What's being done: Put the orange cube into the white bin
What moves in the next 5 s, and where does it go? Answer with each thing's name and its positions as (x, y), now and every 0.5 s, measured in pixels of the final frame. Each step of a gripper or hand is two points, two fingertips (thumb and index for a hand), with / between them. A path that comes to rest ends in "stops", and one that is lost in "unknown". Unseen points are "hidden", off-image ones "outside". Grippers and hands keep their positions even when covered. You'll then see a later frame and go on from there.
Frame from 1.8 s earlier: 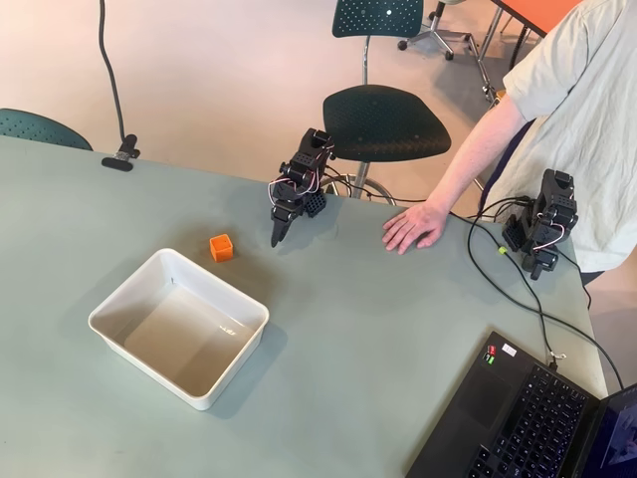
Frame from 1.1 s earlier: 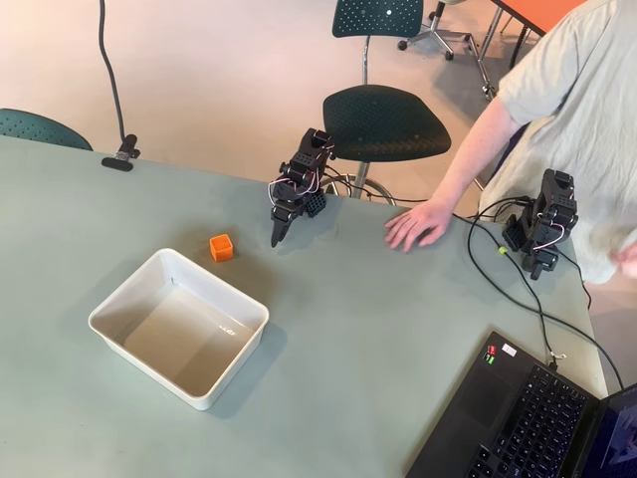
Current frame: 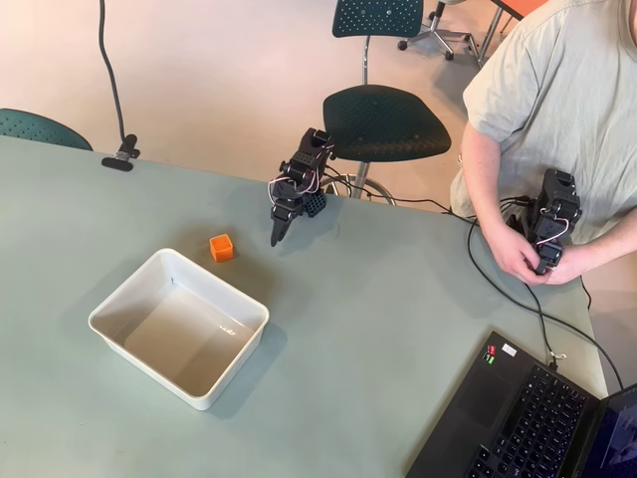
black robot gripper: (273, 246)/(280, 240) (252, 238)/(263, 232) (231, 229)/(247, 224) (219, 227)/(237, 223) (207, 234)/(237, 228) (200, 242)/(238, 234) (199, 249)/(239, 240) (197, 257)/(240, 245) (203, 257)/(240, 246) (209, 257)/(240, 246) (213, 255)/(239, 246)
hand on the left: (538, 267)/(546, 280) (523, 264)/(531, 276) (507, 261)/(516, 273) (498, 260)/(507, 274) (492, 268)/(499, 281) (485, 277)/(491, 290) (479, 283)/(484, 296) (473, 289)/(477, 302) stops
hand on the right: (545, 259)/(535, 279) (540, 254)/(528, 275) (535, 250)/(520, 271) (530, 252)/(511, 271) (526, 257)/(506, 275) (522, 263)/(503, 280) (517, 269)/(499, 286) (512, 275)/(495, 292) stops

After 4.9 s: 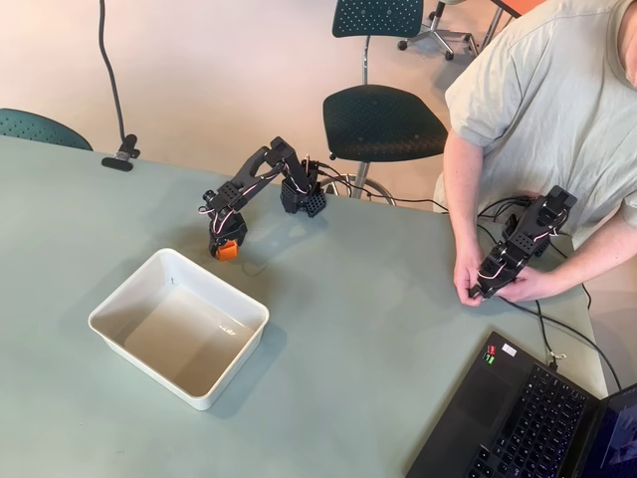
orange cube: (226, 247) (225, 246) (223, 244) (218, 238) (203, 228) (190, 240) (176, 284) (161, 321) (159, 329) stops
black robot gripper: (213, 256)/(240, 246) (212, 254)/(238, 244) (211, 252)/(236, 242) (206, 245)/(230, 236) (188, 231)/(214, 228) (172, 241)/(199, 242) (164, 265)/(189, 272) (157, 267)/(181, 285) (193, 255)/(213, 261) (241, 240)/(256, 227) (241, 252)/(262, 238)
hand on the left: (475, 288)/(479, 303) (475, 283)/(479, 298) (475, 278)/(479, 293) (475, 267)/(479, 282) (493, 262)/(501, 276) (515, 283)/(527, 301) (519, 300)/(531, 319) (525, 298)/(536, 313) (537, 282)/(548, 298) (550, 262)/(562, 282) (533, 270)/(543, 287)
hand on the right: (514, 276)/(497, 293) (512, 272)/(495, 290) (511, 268)/(493, 286) (509, 261)/(489, 279) (515, 268)/(493, 284) (522, 300)/(502, 315) (520, 318)/(499, 331) (520, 318)/(500, 327) (539, 287)/(523, 300) (561, 249)/(551, 268) (551, 260)/(539, 280)

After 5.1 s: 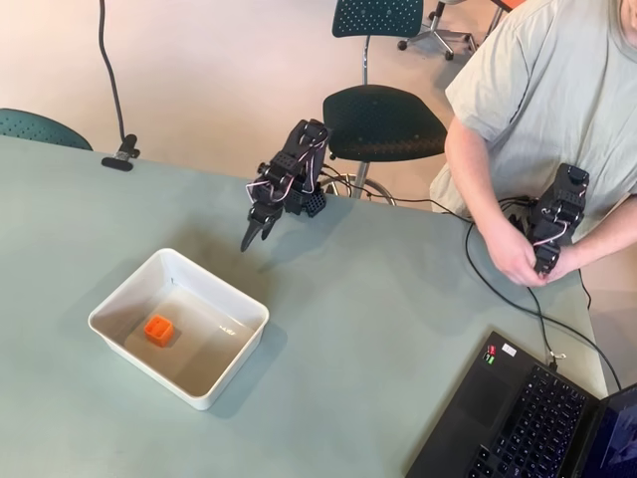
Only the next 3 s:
black robot gripper: (242, 251)/(263, 240) (252, 237)/(268, 237) (255, 242)/(270, 239) (260, 243)/(270, 239) (265, 242)/(272, 239) (269, 240)/(273, 238) (271, 239)/(274, 238)
hand on the left: (535, 266)/(544, 283) (535, 261)/(543, 278) (529, 264)/(535, 281) (527, 264)/(535, 281) (527, 264)/(535, 282) (523, 262)/(530, 279) (518, 258)/(524, 276)
hand on the right: (552, 258)/(541, 278) (551, 255)/(540, 276) (548, 256)/(532, 278) (548, 256)/(531, 275) (547, 256)/(529, 274) (547, 256)/(525, 275) (546, 257)/(520, 278)

